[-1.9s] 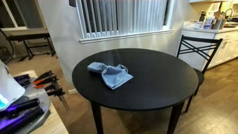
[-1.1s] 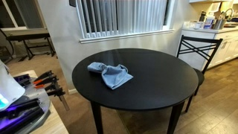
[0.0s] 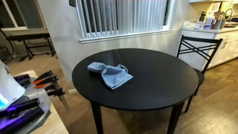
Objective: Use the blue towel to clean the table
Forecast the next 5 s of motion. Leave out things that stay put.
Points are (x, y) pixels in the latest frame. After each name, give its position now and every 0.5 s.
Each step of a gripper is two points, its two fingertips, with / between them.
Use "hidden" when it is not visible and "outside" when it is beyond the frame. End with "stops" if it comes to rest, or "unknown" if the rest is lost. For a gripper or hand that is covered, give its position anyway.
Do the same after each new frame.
gripper: outside/(74, 5) outside/(74, 5) outside/(74, 5) (93, 1)/(81, 11) (112, 31)/(102, 32) (121, 45)/(113, 44) (123, 47)/(114, 45) (123, 47)/(114, 45) (118, 51)/(113, 49) (112, 58)/(112, 55) (112, 60)/(112, 56)

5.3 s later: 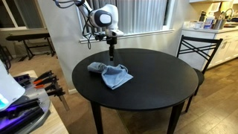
blue towel: (111, 74) (111, 74) (111, 74) (111, 74) (115, 73) (129, 72) (132, 67) (125, 62) (118, 62) (118, 69) (123, 85)
gripper: (112, 61)/(113, 57) (107, 72)/(109, 68) (105, 74)/(107, 71) (106, 73)/(106, 72) (109, 73)/(110, 72) (126, 72)/(127, 71) (128, 65)/(129, 65) (122, 62)/(122, 61) (115, 62)/(116, 61) (114, 68)/(114, 68) (116, 84)/(117, 83)

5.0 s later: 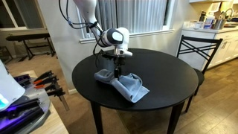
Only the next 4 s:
blue towel: (123, 85) (130, 87) (130, 74) (120, 66) (110, 64) (111, 71) (116, 74) stops
gripper: (116, 84)/(117, 83) (124, 85)/(125, 84) (125, 72)/(126, 72) (116, 66)/(117, 65) (107, 66)/(107, 65) (107, 72)/(107, 72) (112, 74)/(112, 74) (111, 69)/(112, 67) (109, 65)/(111, 62)

